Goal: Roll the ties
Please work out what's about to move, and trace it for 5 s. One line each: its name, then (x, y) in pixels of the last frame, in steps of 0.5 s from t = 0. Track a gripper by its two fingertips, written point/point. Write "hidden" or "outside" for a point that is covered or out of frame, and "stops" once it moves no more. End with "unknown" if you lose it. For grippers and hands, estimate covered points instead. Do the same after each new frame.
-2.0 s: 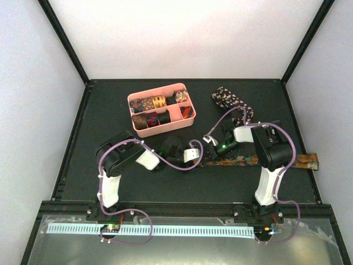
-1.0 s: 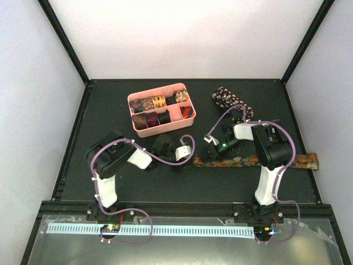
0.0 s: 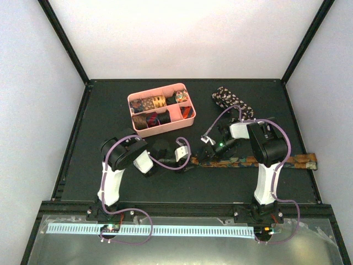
left gripper: (195, 161)/(194, 168) (198, 160)/(197, 167) (200, 158)/(200, 166) (192, 156)/(186, 172) (189, 150)/(183, 158) (186, 167)/(186, 173) (192, 166)/(191, 174) (195, 162)/(194, 170) (196, 160)/(196, 167) (197, 160)/(196, 167) (191, 156)/(189, 172)
right gripper: (198, 158)/(201, 162) (209, 151)/(218, 160) (206, 155)/(211, 160) (204, 157)/(209, 161) (199, 158)/(202, 162) (196, 158)/(200, 163) (197, 160)/(202, 164) (201, 156)/(207, 162) (202, 154)/(210, 161) (201, 157)/(206, 161) (203, 157)/(207, 161)

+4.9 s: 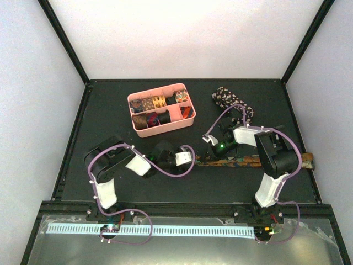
left gripper: (190, 156)/(188, 173) (196, 158)/(195, 168) (197, 158)/(196, 166) (198, 158)/(197, 166) (196, 158)/(195, 167) stops
right gripper: (202, 157)/(207, 161) (203, 157)/(207, 161) (205, 152)/(212, 158) (202, 155)/(208, 160) (202, 157)/(206, 161) (202, 158)/(206, 162) (197, 158)/(201, 162) (199, 156)/(205, 161) (205, 150)/(213, 158) (201, 157)/(206, 161) (201, 158)/(205, 161)

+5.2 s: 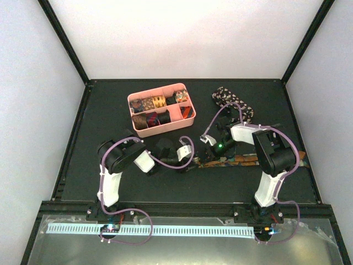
left gripper: (196, 160)/(196, 168) (198, 160)/(197, 168) (199, 159)/(197, 167) (195, 159)/(194, 171) (195, 161)/(195, 171) (201, 158)/(200, 167) (198, 157)/(196, 167) (192, 155)/(186, 171) (192, 158)/(188, 170) (201, 158)/(201, 166) (202, 158)/(201, 166)
right gripper: (201, 158)/(205, 162) (204, 152)/(211, 159) (203, 156)/(208, 161) (203, 158)/(207, 161) (204, 158)/(207, 162) (204, 157)/(208, 161) (207, 153)/(214, 159) (205, 156)/(210, 160) (204, 157)/(209, 160) (204, 157)/(208, 161) (209, 150)/(217, 158)

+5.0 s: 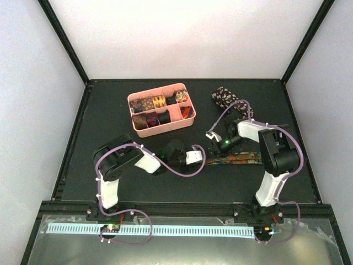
orange and green patterned tie: (252, 158) (251, 158) (249, 158) (246, 158) (246, 158) (246, 158) (245, 158) (241, 158) (236, 158) (238, 157) (239, 157)
left gripper: (202, 158)/(201, 166) (200, 158)/(199, 166) (192, 159)/(192, 169) (195, 161)/(195, 169) (200, 159)/(199, 167) (201, 158)/(200, 166) (200, 158)/(199, 166) (186, 164)/(185, 170) (185, 163)/(184, 169) (191, 163)/(191, 171) (196, 158)/(196, 168)
right gripper: (209, 150)/(217, 157) (206, 155)/(211, 159) (203, 157)/(207, 161) (199, 158)/(202, 162) (202, 154)/(208, 159) (206, 149)/(213, 157) (202, 155)/(208, 159) (196, 157)/(200, 161) (191, 159)/(195, 163) (197, 159)/(201, 163) (199, 158)/(204, 162)

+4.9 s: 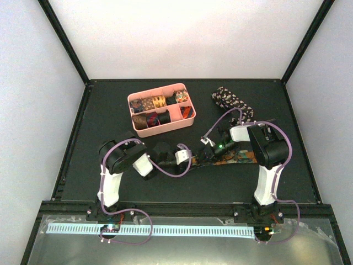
left gripper: (196, 158)/(195, 168) (198, 158)/(197, 167) (200, 157)/(199, 166) (193, 156)/(187, 172) (187, 162)/(184, 167) (189, 165)/(187, 171) (197, 161)/(196, 168) (196, 157)/(195, 167) (196, 156)/(195, 165) (194, 155)/(193, 166) (187, 152)/(184, 168)
right gripper: (197, 159)/(201, 163) (205, 155)/(210, 160) (206, 149)/(213, 156) (202, 153)/(208, 158) (197, 156)/(201, 160) (202, 158)/(206, 162) (202, 158)/(206, 162) (202, 156)/(207, 160) (206, 148)/(213, 156) (200, 153)/(206, 158) (200, 155)/(204, 159)

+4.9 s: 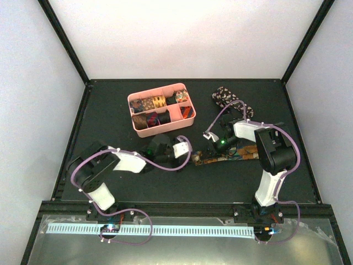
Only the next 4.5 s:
left gripper: (188, 149)/(184, 167) (186, 160)/(184, 168) (189, 165)/(188, 171) (194, 158)/(194, 167) (196, 155)/(195, 165) (197, 154)/(196, 164) (197, 153)/(195, 164) (195, 152)/(189, 166) (192, 151)/(183, 169) (189, 155)/(182, 172)
right gripper: (201, 154)/(205, 158) (197, 157)/(201, 161) (196, 157)/(200, 161) (197, 157)/(202, 161) (204, 152)/(211, 157) (206, 140)/(212, 150) (206, 143)/(210, 153) (203, 147)/(207, 156) stops

